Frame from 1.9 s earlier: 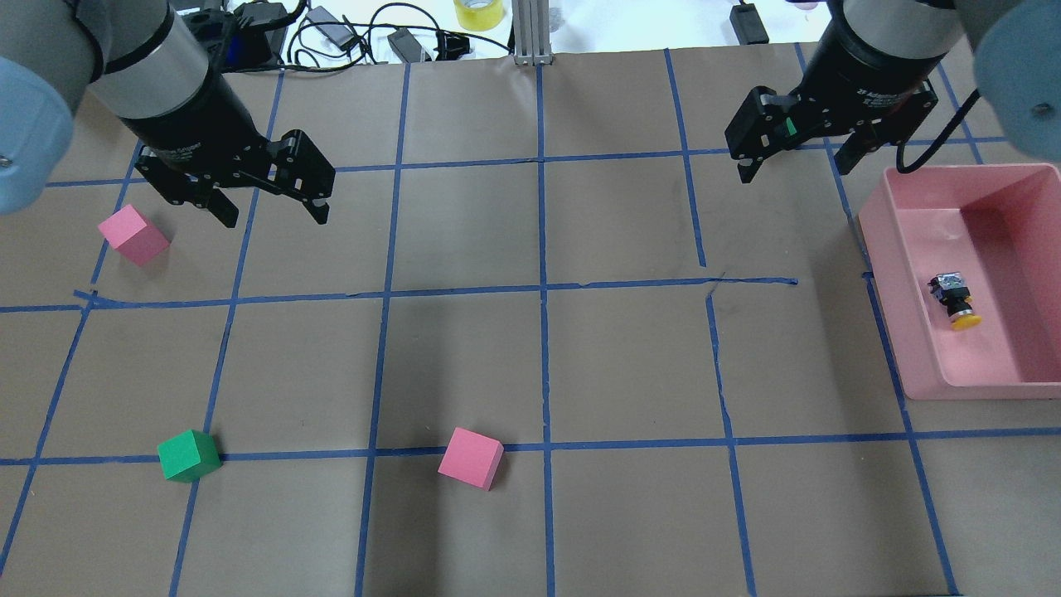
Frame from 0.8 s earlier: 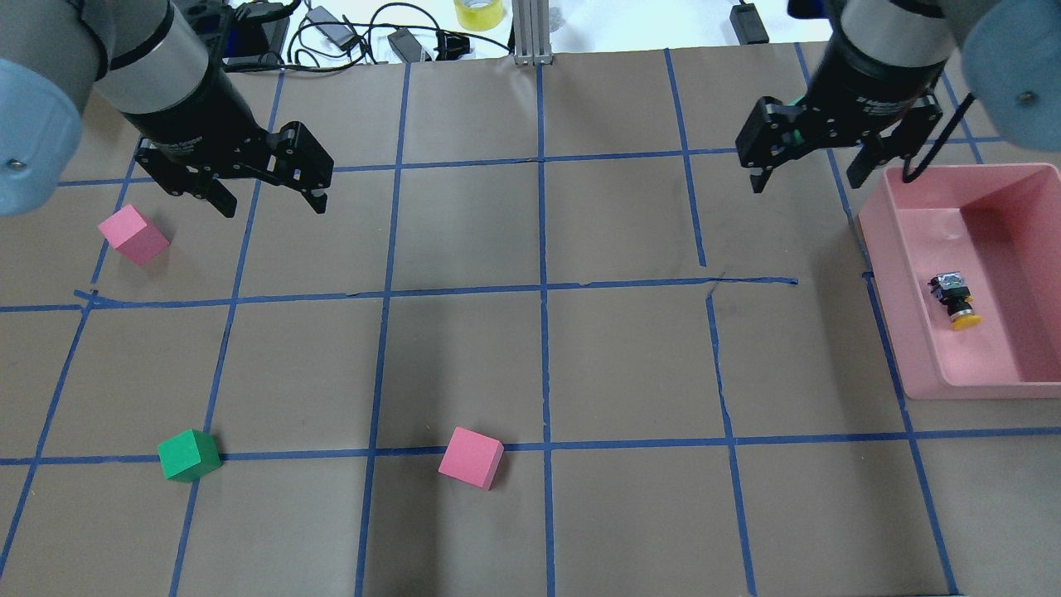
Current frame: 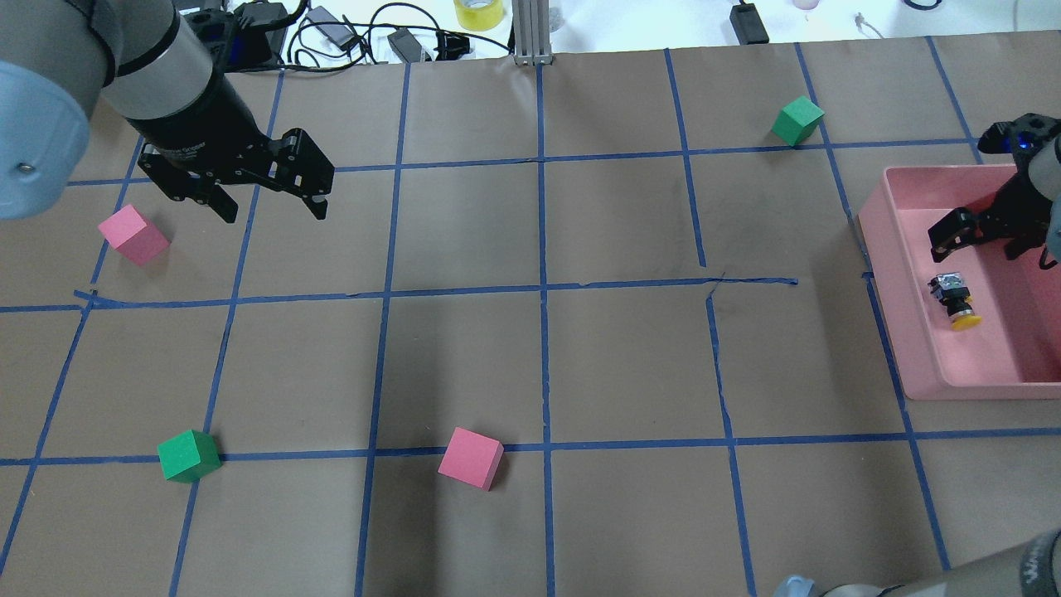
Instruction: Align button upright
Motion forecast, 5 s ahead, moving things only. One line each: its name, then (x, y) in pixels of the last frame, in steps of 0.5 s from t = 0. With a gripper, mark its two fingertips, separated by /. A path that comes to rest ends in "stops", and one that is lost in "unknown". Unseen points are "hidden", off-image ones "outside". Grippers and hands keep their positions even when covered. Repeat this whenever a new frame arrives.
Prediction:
yellow-capped black push button: (955, 300) (955, 300) (955, 300) (955, 300) (955, 300) (955, 300) (955, 301) (956, 302) (944, 287) (856, 222) (676, 221)
robot's right gripper: (940, 252)/(1009, 250) (935, 276)/(999, 275) (928, 281)/(992, 282) (922, 289)/(984, 290) (917, 293)/(979, 294) (919, 290)/(981, 290) (920, 294)/(976, 294) (932, 297)/(960, 297) (957, 279)/(987, 279) (884, 202)/(917, 199) (651, 211)/(683, 211)

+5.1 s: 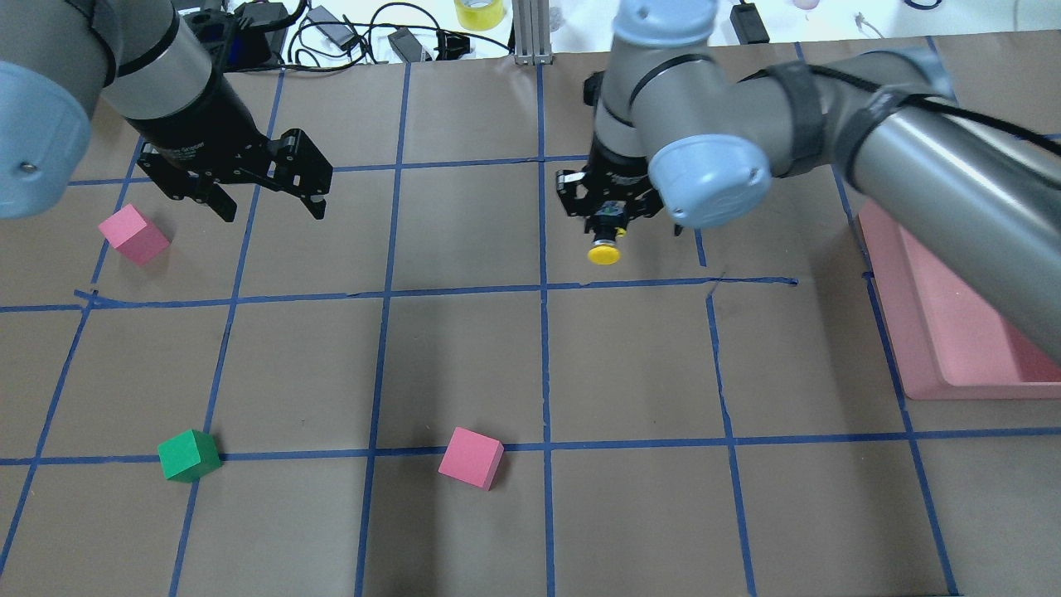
yellow-capped black push button: (605, 235) (535, 268) (528, 289) (528, 305) stops
robot's left gripper: (236, 215)/(318, 212) (235, 216)/(318, 213) (238, 225)/(320, 221) (241, 228)/(322, 224) (241, 229)/(322, 225) (241, 229)/(322, 225) (241, 228)/(322, 225) (233, 227)/(314, 223) (197, 228)/(277, 216) (272, 210)/(346, 204) (379, 226)/(449, 219)
robot's right gripper: (595, 226)/(626, 226) (514, 261)/(541, 259) (521, 287)/(546, 282) (515, 301)/(540, 295) (514, 310)/(541, 304) (501, 292)/(559, 276) (604, 235)/(671, 214) (744, 195)/(821, 173) (748, 179)/(834, 163) (714, 184)/(806, 175) (713, 181)/(804, 174)

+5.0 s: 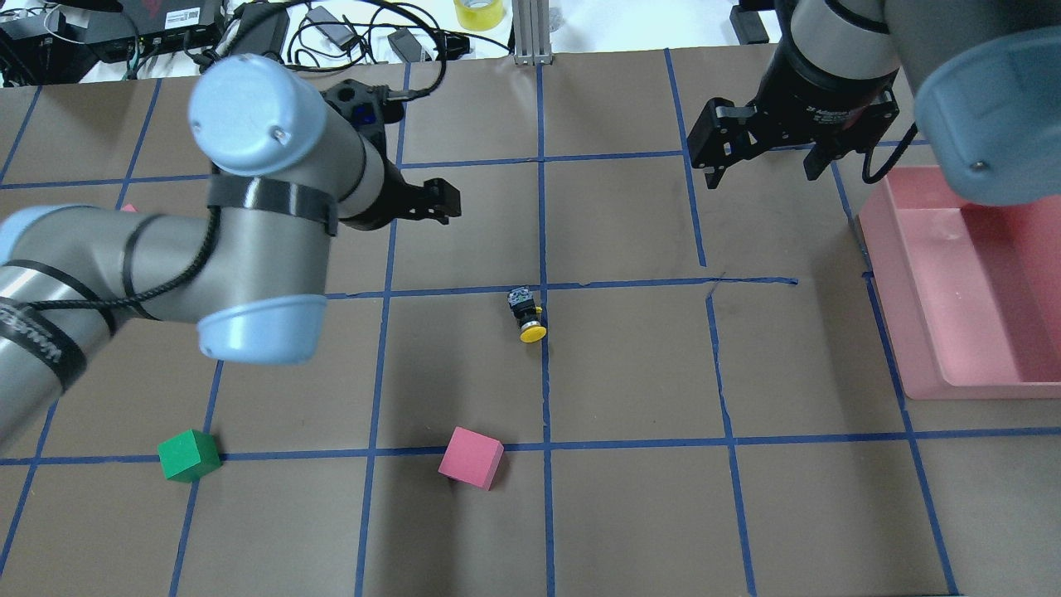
yellow-capped black push button: (527, 313) (527, 313) (527, 313) (527, 313) (528, 312) (532, 303) (538, 290) (543, 277) (539, 280) (531, 295) (533, 302)
robot's left gripper: (379, 226)/(449, 219) (455, 283)/(521, 274) (481, 301)/(541, 290) (491, 320)/(548, 310) (511, 327)/(544, 320) (521, 310)/(541, 304) (512, 277)/(530, 265) (537, 271)/(547, 250) (547, 286)/(551, 265) (537, 310)/(541, 289) (541, 315)/(545, 295)

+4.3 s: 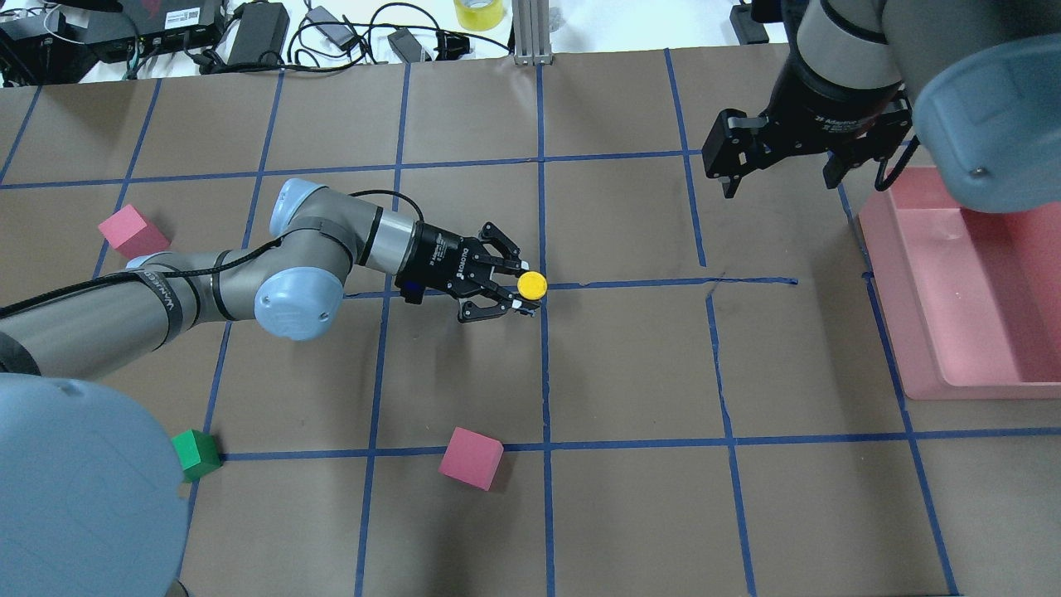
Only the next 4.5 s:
yellow-capped black push button: (530, 292) (532, 299) (534, 306) (535, 314) (532, 324) stops
robot's left gripper: (538, 302)/(542, 281) (538, 316)/(542, 296) (543, 316)/(547, 296) (543, 320)/(546, 300) (527, 335)/(537, 284) (514, 333)/(527, 279) (454, 312)/(476, 261) (337, 259)/(387, 220) (239, 190)/(310, 172) (218, 186)/(300, 173)
robot's right gripper: (730, 190)/(824, 181) (730, 190)/(824, 181) (730, 190)/(824, 182) (730, 191)/(824, 183) (730, 191)/(824, 183) (730, 191)/(824, 183) (730, 191)/(824, 183) (730, 191)/(823, 183) (732, 175)/(825, 167) (726, 153)/(818, 146)

